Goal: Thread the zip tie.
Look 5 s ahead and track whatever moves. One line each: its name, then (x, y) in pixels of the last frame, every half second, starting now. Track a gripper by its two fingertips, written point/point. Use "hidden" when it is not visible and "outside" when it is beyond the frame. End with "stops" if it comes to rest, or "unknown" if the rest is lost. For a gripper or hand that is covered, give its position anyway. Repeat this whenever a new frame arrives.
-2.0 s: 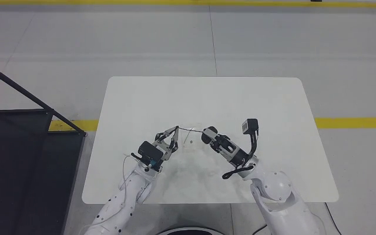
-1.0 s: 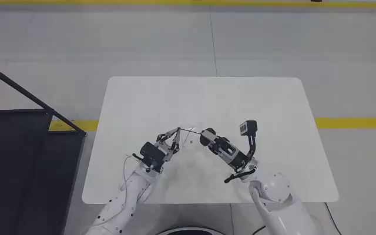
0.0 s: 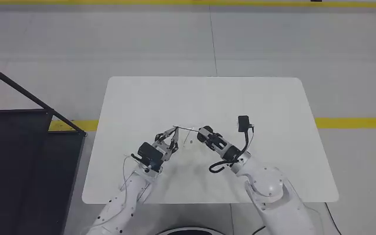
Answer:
black zip tie: (186, 129) (187, 132) (183, 136) (181, 145) (175, 137) (184, 139) (179, 132) stops
black zip tie: (177, 135) (179, 136) (176, 138) (175, 145) (172, 143) (179, 143) stops
robot's left gripper: (178, 126)/(178, 126) (179, 127)/(180, 127) (175, 127)/(176, 127) (175, 137)/(176, 137) (170, 133)/(170, 133) (178, 134)/(178, 134) (177, 130)/(177, 130) (179, 130)/(179, 130) stops
robot's right gripper: (199, 128)/(199, 129) (197, 130)/(197, 130) (207, 135)/(207, 142) (230, 164)/(223, 162) (224, 170)/(217, 161) (214, 171)/(212, 159) (208, 167)/(213, 153) (187, 162)/(201, 149) (183, 154)/(193, 145) (181, 152)/(188, 146) (183, 148)/(185, 146)

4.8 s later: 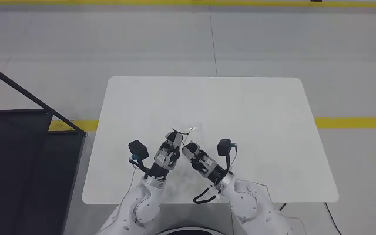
black zip tie: (180, 132) (180, 132) (181, 126) (197, 122) (204, 120) (207, 120) (209, 126) (202, 131) (196, 135) (190, 137) (192, 138)
black zip tie: (180, 140) (180, 140) (180, 140) (195, 137) (200, 137) (201, 139) (204, 144) (202, 147) (200, 148) (198, 149) (197, 149)
robot's left gripper: (179, 131)/(179, 131) (180, 132)/(180, 132) (172, 129)/(182, 135) (160, 133)/(167, 139) (158, 137)/(163, 143) (152, 136)/(166, 152) (167, 140)/(171, 151) (173, 144)/(171, 149) (184, 149)/(172, 148) (185, 145)/(181, 144) (184, 144)/(181, 144)
robot's right gripper: (182, 150)/(186, 146) (184, 148)/(184, 148) (187, 149)/(187, 149) (197, 147)/(197, 147) (197, 149)/(198, 149) (199, 148)/(200, 148) (205, 149)/(205, 149) (204, 150)/(204, 150) (204, 151)/(204, 151) (202, 150)/(202, 150) (200, 151)/(201, 151)

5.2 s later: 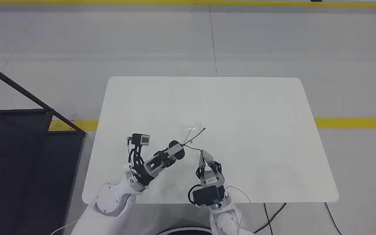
black zip tie: (193, 139) (196, 143) (193, 150) (194, 153) (194, 155) (194, 156) (191, 154) (190, 151) (183, 126) (183, 132) (190, 133)
black zip tie: (196, 149) (202, 147) (211, 145) (212, 142) (214, 139) (213, 137) (208, 135) (208, 133) (203, 126) (200, 127) (207, 128)
robot's left gripper: (183, 144)/(182, 144) (183, 146)/(183, 146) (187, 152)/(187, 152) (186, 156)/(186, 156) (187, 161)/(187, 161) (189, 163)/(189, 163) (189, 164)/(189, 164) (185, 159)/(185, 159) (180, 154)/(172, 153) (161, 150)/(140, 149) (159, 151)/(137, 150)
robot's right gripper: (200, 151)/(201, 151) (210, 149)/(210, 148) (218, 144)/(218, 144) (218, 137)/(219, 136) (220, 132)/(221, 132) (222, 131)/(222, 131) (220, 131)/(221, 131) (215, 131)/(215, 131) (210, 130)/(210, 130) (207, 132)/(207, 131) (214, 132)/(214, 132)

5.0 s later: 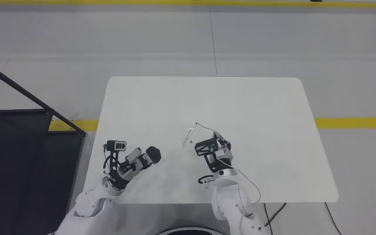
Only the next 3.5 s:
black zip tie: (190, 133) (186, 134) (188, 124) (188, 133) (187, 136) (187, 136) (186, 134) (186, 133)
black zip tie: (207, 128) (199, 131) (204, 127) (204, 133) stops
robot's right gripper: (214, 132)/(214, 132) (203, 136)/(203, 136) (209, 132)/(210, 132) (208, 142)/(208, 141) (207, 144)/(207, 144) (202, 145)/(209, 144) (198, 146)/(210, 142) (193, 146)/(218, 140)

